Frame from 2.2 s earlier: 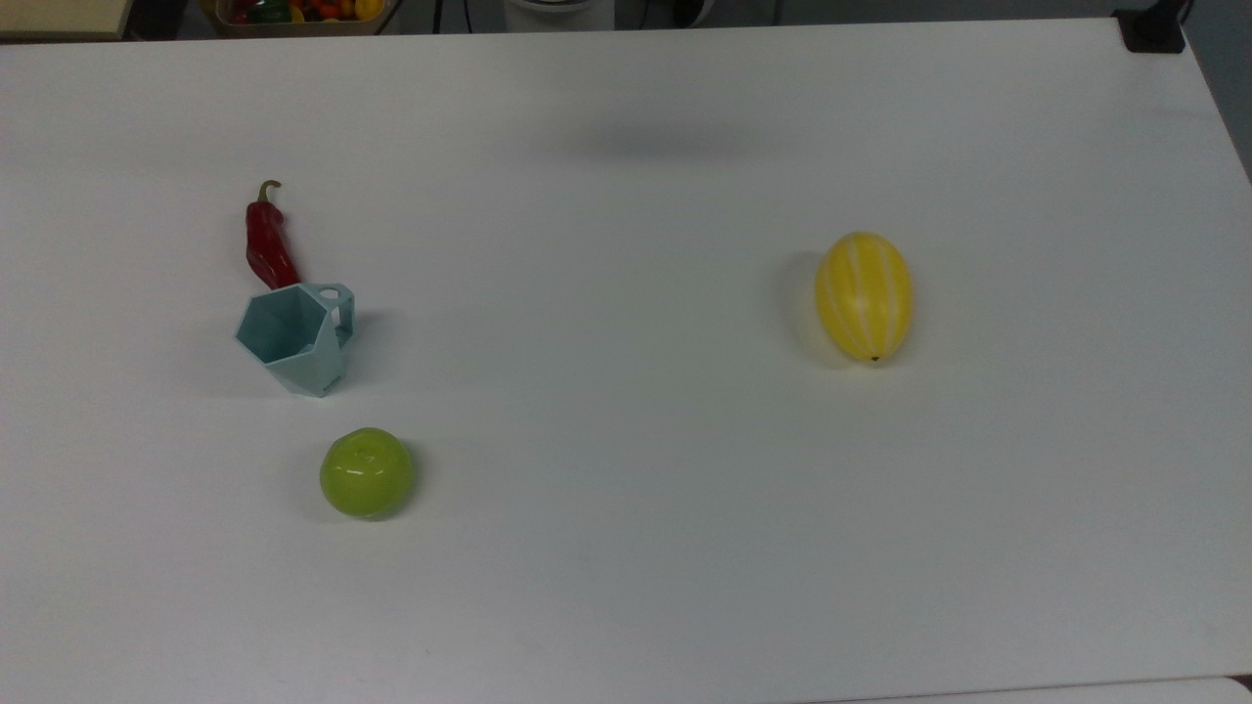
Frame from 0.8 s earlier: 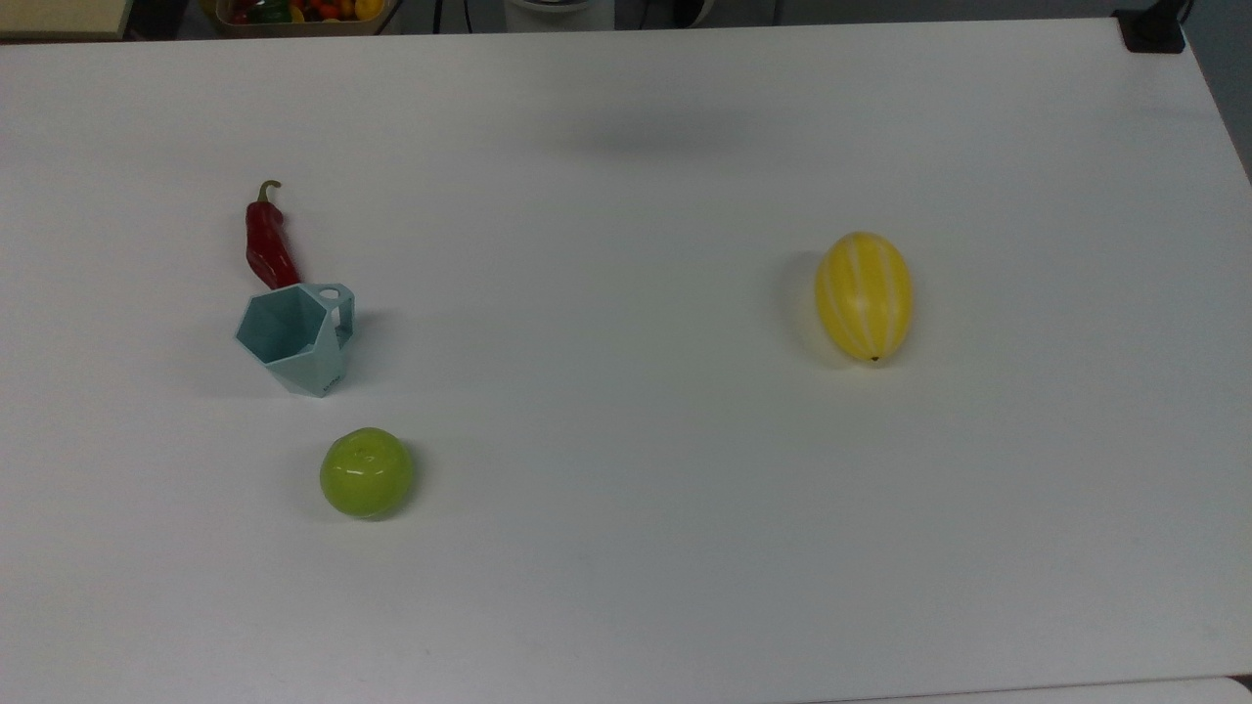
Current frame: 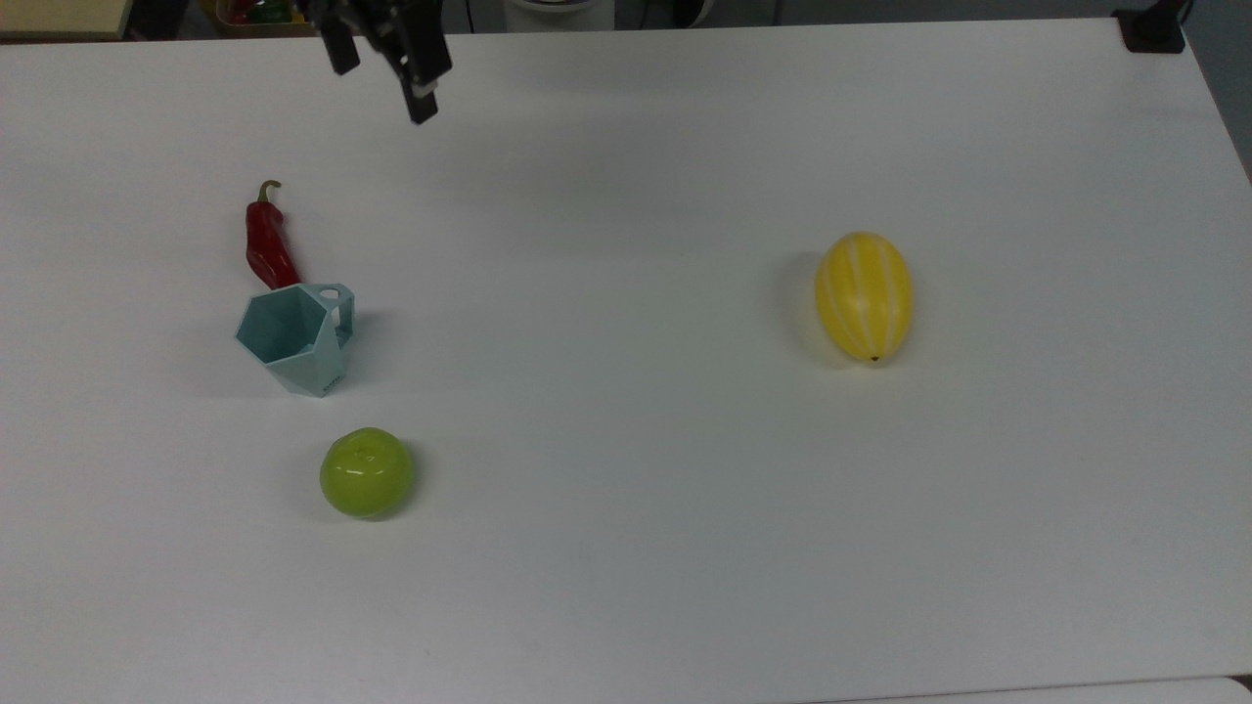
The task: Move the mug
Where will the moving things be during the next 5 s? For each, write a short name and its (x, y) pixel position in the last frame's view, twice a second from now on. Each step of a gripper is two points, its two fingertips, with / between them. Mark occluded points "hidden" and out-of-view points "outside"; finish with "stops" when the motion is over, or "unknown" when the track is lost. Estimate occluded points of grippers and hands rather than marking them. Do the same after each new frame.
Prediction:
light blue hexagonal mug: (297, 338) (297, 338) (297, 338) (297, 338) (297, 338) (297, 338) (294, 341) (288, 344) (285, 346) (275, 345) (263, 301)
gripper: (349, 74)/(419, 116) (319, 156)/(383, 206) (311, 218)/(370, 269) (317, 246)/(371, 295) (324, 281)/(372, 326) (327, 299)/(368, 337) (334, 319)/(362, 344) (340, 326)/(355, 340) (340, 328)/(354, 340) (332, 327)/(346, 339) (312, 296)/(327, 308)

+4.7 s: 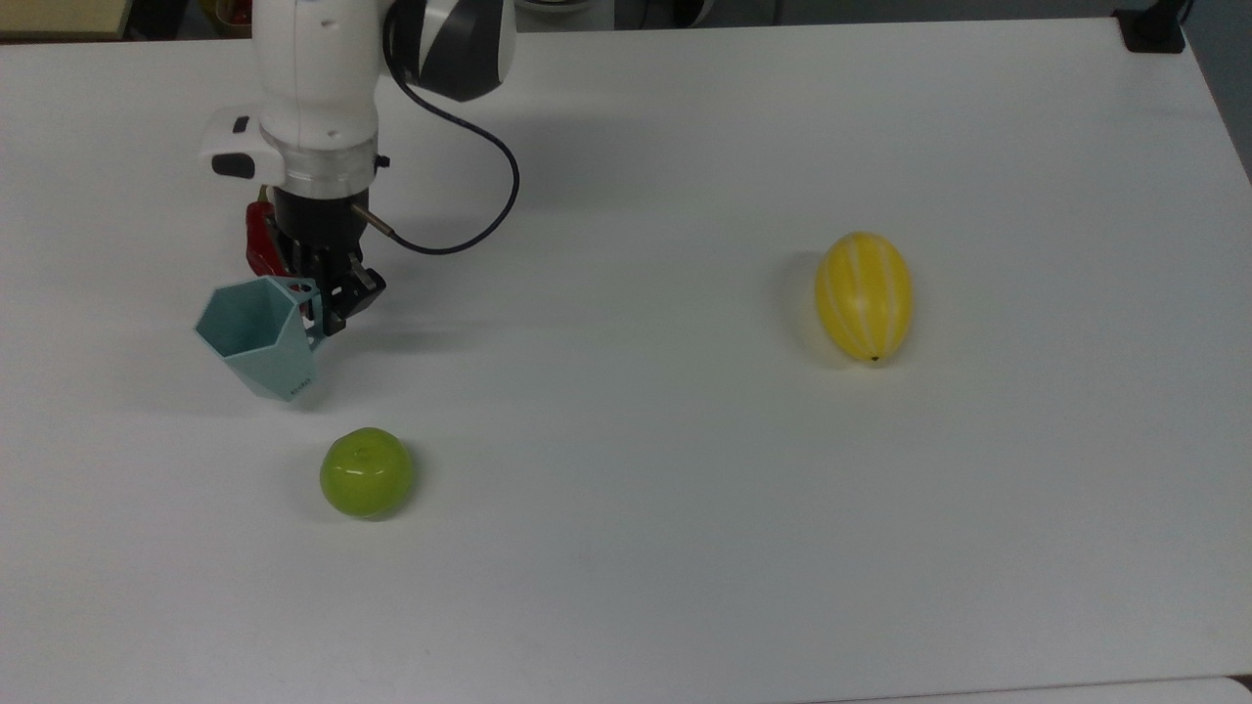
light blue hexagonal mug: (262, 334) (264, 283) (385, 196) (485, 179) (537, 165) (547, 177) (549, 185) stops
gripper: (322, 320)/(337, 332) (327, 269)/(344, 281) (428, 173)/(449, 183) (512, 150)/(537, 151) (526, 134)/(548, 132) (533, 153)/(553, 150) (535, 159)/(555, 156) (524, 160)/(566, 153) (516, 137)/(594, 127) (573, 65)/(666, 63) outside

